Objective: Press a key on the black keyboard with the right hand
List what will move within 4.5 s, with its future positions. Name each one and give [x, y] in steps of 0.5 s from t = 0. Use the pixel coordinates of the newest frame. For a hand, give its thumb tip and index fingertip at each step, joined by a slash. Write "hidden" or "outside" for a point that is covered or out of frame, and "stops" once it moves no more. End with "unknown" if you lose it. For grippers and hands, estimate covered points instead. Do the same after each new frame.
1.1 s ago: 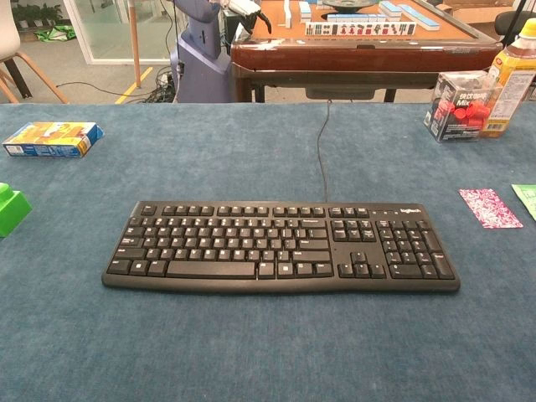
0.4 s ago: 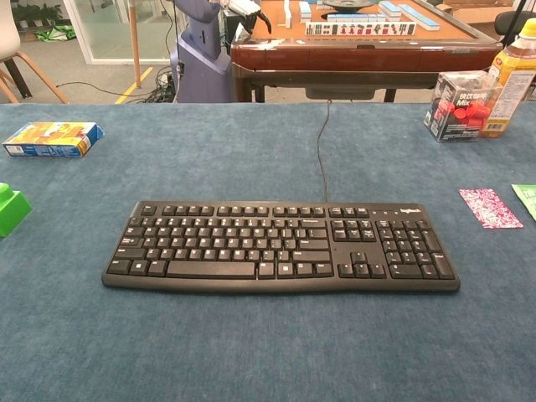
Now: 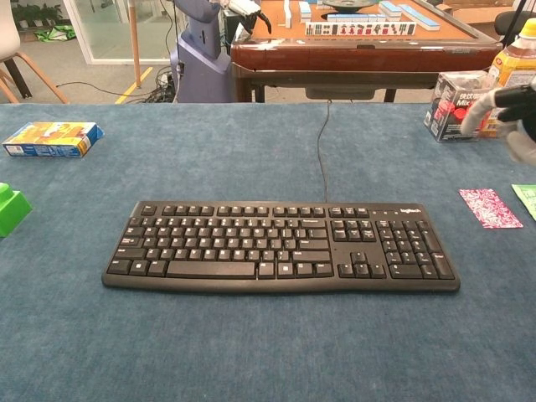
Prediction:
white five-fingered robot hand: [509, 137]/[465, 131] [407, 137]/[372, 144] [352, 187]/[320, 199] [338, 224]/[305, 235] [325, 239]/[296, 252] [314, 252]/[288, 265] [310, 257]/[287, 270] [314, 251]/[292, 264] [410, 188]/[390, 204] outside

